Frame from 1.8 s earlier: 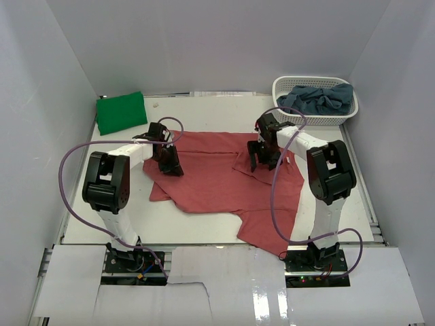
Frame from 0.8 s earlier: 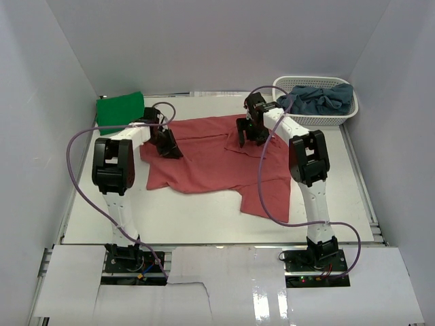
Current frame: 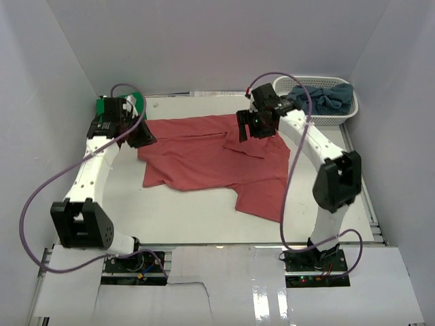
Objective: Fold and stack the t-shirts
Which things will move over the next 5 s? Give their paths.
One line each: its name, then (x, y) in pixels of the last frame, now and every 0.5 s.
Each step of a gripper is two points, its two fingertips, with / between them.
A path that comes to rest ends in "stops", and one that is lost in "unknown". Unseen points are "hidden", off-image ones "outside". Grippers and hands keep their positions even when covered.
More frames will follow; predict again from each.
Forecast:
robot's left gripper: (152, 142)/(156, 141) (147, 192)/(159, 177) (148, 188)/(157, 172) (145, 186)/(153, 170) (143, 186)/(151, 170) (140, 188)/(148, 172) (142, 195)/(151, 178) stops
robot's right gripper: (241, 141)/(259, 138) (267, 203)/(285, 203) (265, 211)/(280, 216) (272, 213)/(285, 220) (274, 214)/(284, 219) (275, 215)/(275, 215) (277, 218)/(283, 221) (279, 221)/(286, 224) (280, 221)/(287, 224) (282, 220)/(282, 220) (283, 219)/(283, 219)

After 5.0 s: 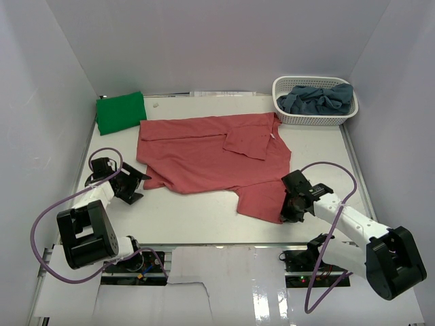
red t-shirt: (220, 158) (220, 158) (219, 158) (218, 158) (217, 158) (216, 158) (212, 156) (211, 152) (211, 149) (210, 146) (209, 145)
robot's left gripper: (142, 194)/(150, 178) (144, 190)/(149, 178) (146, 185)/(146, 185) (143, 189)/(143, 189) (137, 189)/(137, 189) (138, 193)/(138, 193) (135, 182)/(135, 182) (133, 175)/(133, 175) (133, 168)/(133, 168) (132, 158)/(132, 158) (131, 149)/(131, 149)
robot's right gripper: (283, 220)/(283, 220) (284, 217)/(284, 217) (284, 214)/(284, 214) (284, 206)/(284, 206) (285, 206)/(285, 206) (282, 196)/(282, 196) (277, 178)/(277, 178) (277, 156)/(277, 156) (277, 143)/(277, 143) (273, 131)/(273, 131) (271, 120)/(271, 120)

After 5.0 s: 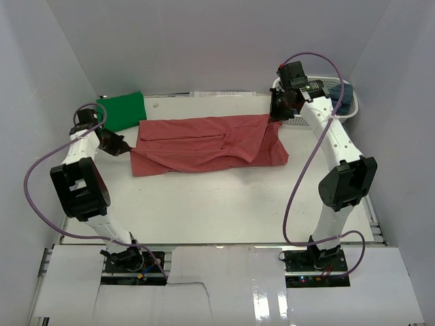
robot's left gripper: (131, 149)/(131, 149) (136, 142)/(136, 142) (137, 141)/(137, 141) (137, 143)/(137, 143) (134, 143)/(134, 143) (132, 141)/(132, 141) (132, 140)/(132, 140) (134, 143)/(134, 143) (136, 144)/(136, 144) (134, 145)/(139, 135) (125, 132)/(131, 121)
robot's right gripper: (271, 120)/(271, 120) (272, 113)/(272, 113) (271, 110)/(271, 110) (271, 112)/(271, 112) (274, 111)/(274, 111) (276, 110)/(276, 110) (275, 107)/(275, 107) (271, 106)/(271, 106) (265, 112)/(266, 112) (260, 109)/(270, 111) (265, 125)/(276, 127)

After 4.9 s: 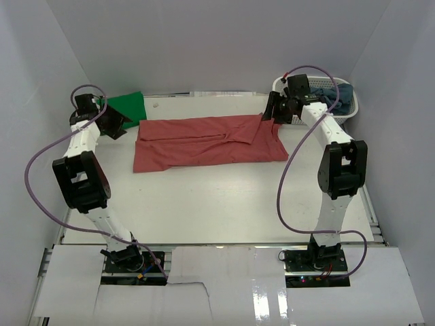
red t-shirt: (209, 141) (209, 141) (209, 141) (209, 141) (209, 141) (210, 142) (211, 143) (214, 147) (215, 155) (215, 160) (215, 160)
robot's left gripper: (126, 131)/(131, 121) (133, 162)/(141, 152) (133, 164)/(141, 155) (132, 165)/(140, 156) (135, 167)/(143, 160) (136, 171)/(144, 164) (138, 170)/(138, 170) (138, 170)/(138, 170) (137, 176)/(137, 176) (130, 187)/(140, 181) (121, 163)/(133, 154)
robot's right gripper: (263, 119)/(274, 122) (271, 152)/(284, 154) (273, 158)/(288, 159) (278, 158)/(284, 159) (277, 158)/(287, 159) (279, 158)/(286, 159) (283, 158)/(283, 158) (285, 163)/(286, 163) (288, 183)/(290, 183) (290, 182)/(300, 183) (272, 158)/(288, 156)

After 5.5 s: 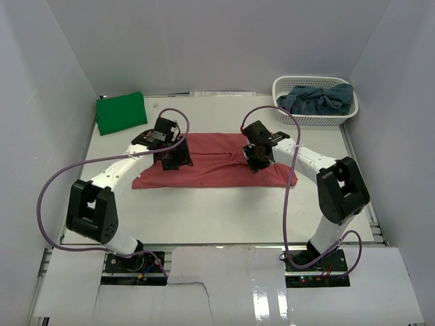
robot's left gripper: (178, 168)/(191, 164) (195, 177)/(208, 172) (216, 167)/(226, 158) (217, 178)/(225, 169) (213, 182)/(222, 173) (213, 183)/(222, 174) (214, 183)/(224, 174) (215, 184)/(224, 175) (216, 184)/(225, 176) (213, 177)/(224, 169) (166, 153)/(176, 145)
robot's right gripper: (257, 170)/(269, 164) (253, 164)/(265, 158) (254, 168)/(264, 162) (254, 168)/(260, 165) (253, 166)/(259, 162) (254, 160)/(254, 160) (249, 147)/(249, 147) (240, 139)/(244, 136) (238, 133)/(245, 128) (265, 142)/(274, 142) (269, 176)/(278, 176)

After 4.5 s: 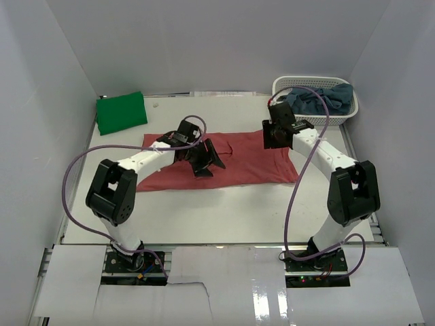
red t-shirt: (216, 161) (216, 161) (216, 161) (216, 160) (215, 158) (211, 159) (209, 163) (207, 169) (213, 172) stops
robot's left gripper: (212, 174)/(224, 167) (164, 154)/(175, 146) (155, 148)/(167, 142) (152, 149)/(163, 144) (148, 150)/(161, 145) (144, 165)/(157, 160) (160, 186)/(173, 182) (165, 202)/(179, 198) (170, 222)/(184, 215) (180, 231)/(193, 223) (192, 187)/(205, 181)
robot's right gripper: (266, 146)/(275, 145) (269, 176)/(278, 176) (269, 178)/(278, 178) (269, 176)/(277, 177) (270, 172)/(278, 172) (268, 158)/(276, 159) (259, 141)/(266, 141) (251, 129)/(260, 130) (244, 119)/(255, 122) (238, 109)/(248, 114) (240, 109)/(249, 115)

